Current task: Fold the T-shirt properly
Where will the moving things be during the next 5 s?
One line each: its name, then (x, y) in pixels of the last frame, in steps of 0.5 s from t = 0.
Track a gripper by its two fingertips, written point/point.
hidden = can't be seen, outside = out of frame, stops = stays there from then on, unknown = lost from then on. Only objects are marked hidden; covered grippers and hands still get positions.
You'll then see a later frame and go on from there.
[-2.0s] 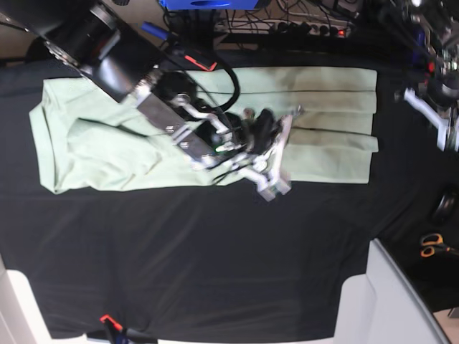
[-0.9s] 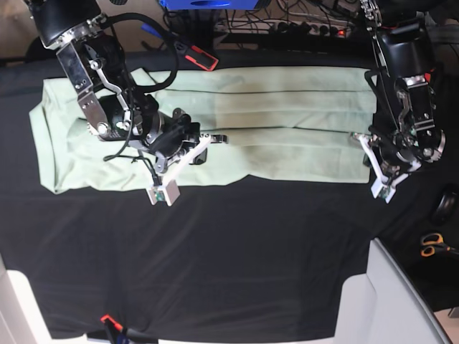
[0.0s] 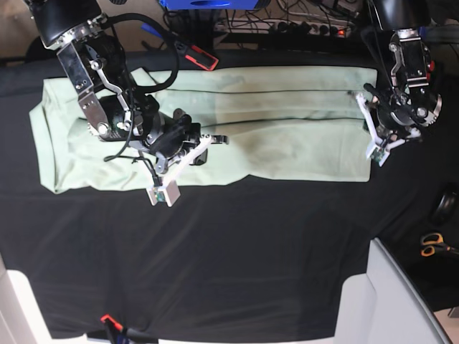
light green T-shirt: (202, 128) (202, 128) (202, 128) (202, 128) (202, 128) (202, 128) (202, 128) (201, 128) (201, 127) (224, 129) (229, 128)
robot's left gripper: (368, 123)/(368, 123) (407, 132)/(397, 128) (395, 113)/(375, 111) (400, 98)/(375, 101) (382, 108)/(358, 111) (367, 118)/(342, 119) (355, 119)/(331, 121) (336, 114)/(330, 115) (337, 115)/(335, 115) (371, 129)/(368, 128) (380, 134)/(378, 133)

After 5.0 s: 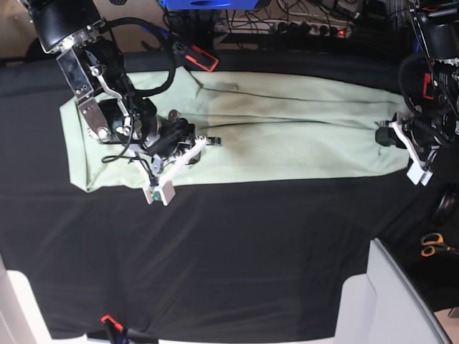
robot's left gripper: (380, 134)/(378, 133) (377, 120)/(375, 119) (399, 132)/(377, 127) (401, 129)/(378, 124) (412, 137)/(389, 136) (384, 153)/(362, 150) (383, 171)/(360, 170) (403, 195)/(383, 195) (416, 125)/(415, 125) (438, 107)/(418, 96) (418, 108)/(399, 95)
robot's right gripper: (198, 154)/(197, 154) (198, 154)/(198, 154) (199, 151)/(199, 151) (204, 154)/(204, 154) (207, 147)/(207, 147) (233, 121)/(233, 121) (232, 116)/(231, 116) (264, 85)/(263, 85) (262, 91)/(261, 91) (264, 95)/(264, 95) (264, 96)/(264, 96)

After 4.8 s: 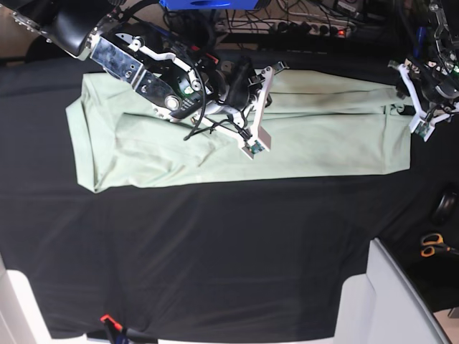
robot's left gripper: (421, 103)/(401, 90) (416, 104)/(398, 91) (415, 102)/(397, 89) (405, 110)/(388, 97) (410, 127)/(393, 115) (418, 132)/(401, 122) (432, 140)/(414, 130) (413, 111)/(396, 96) (407, 106)/(390, 91) (408, 111)/(391, 99) (411, 134)/(394, 123)

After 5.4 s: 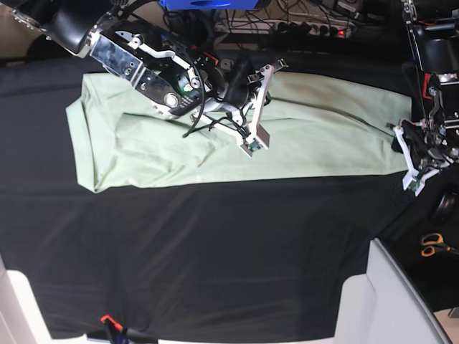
light green T-shirt: (232, 128) (232, 128) (232, 128) (232, 128) (232, 128) (232, 128) (232, 128) (235, 127) (237, 126) (222, 126) (214, 126)
robot's left gripper: (415, 152)/(397, 142) (450, 148)/(431, 144) (453, 96)/(423, 95) (428, 106)/(401, 113) (427, 119)/(401, 128) (414, 129)/(387, 135) (405, 130)/(385, 135) (399, 133)/(397, 133) (389, 133)/(387, 132) (344, 139)/(342, 137) (313, 138)/(311, 135)
robot's right gripper: (265, 94)/(264, 95) (265, 95)/(264, 95) (265, 95)/(264, 95) (261, 92)/(261, 93) (258, 94)/(258, 94) (258, 94)/(258, 94) (258, 93)/(257, 93) (256, 94)/(256, 94) (256, 99)/(256, 99) (228, 129)/(228, 129) (205, 154)/(205, 154)

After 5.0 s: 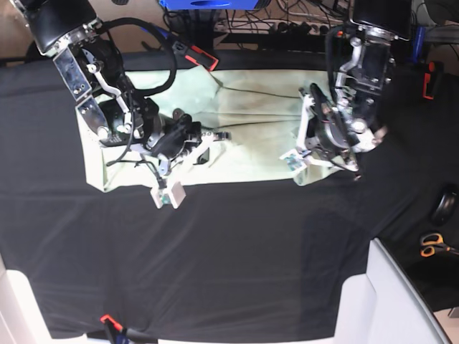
robot's left gripper: (313, 138)/(311, 135) (279, 133)/(278, 130) (264, 132)/(264, 129) (262, 136)/(262, 133) (253, 159)/(248, 134) (251, 172)/(245, 146) (384, 163)/(384, 163) (368, 162)/(336, 137) (348, 169)/(320, 149) (391, 170)/(391, 170) outside
robot's right gripper: (205, 154)/(205, 154) (201, 156)/(201, 157) (201, 156)/(201, 156) (201, 156)/(201, 156) (202, 156)/(202, 156) (204, 152)/(204, 152) (199, 146)/(199, 146) (208, 149)/(208, 149) (206, 149)/(205, 149) (165, 167)/(164, 166) (99, 160)/(89, 154)

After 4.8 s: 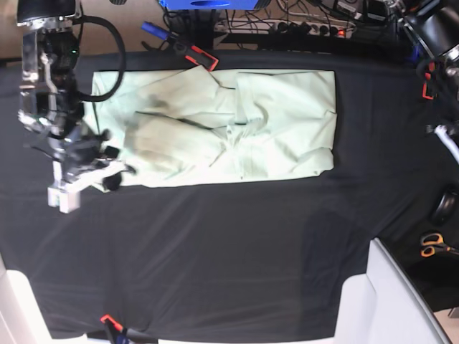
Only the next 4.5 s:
light green T-shirt: (207, 126) (207, 126) (207, 126) (210, 126) (215, 127) (224, 127) (167, 138) (134, 141) (143, 141) (166, 139)
robot's left gripper: (454, 146)/(454, 146) outside outside outside outside outside outside outside (453, 114)/(453, 114) (454, 120)/(453, 120)
robot's right gripper: (119, 183)/(118, 183) (103, 140)/(79, 129) (113, 129)/(90, 120) (154, 127)/(128, 124) (172, 127)/(145, 127) (164, 122)/(161, 122) (91, 145)/(88, 145) (69, 156)/(66, 155) (91, 154)/(87, 154) (146, 145)/(141, 146)

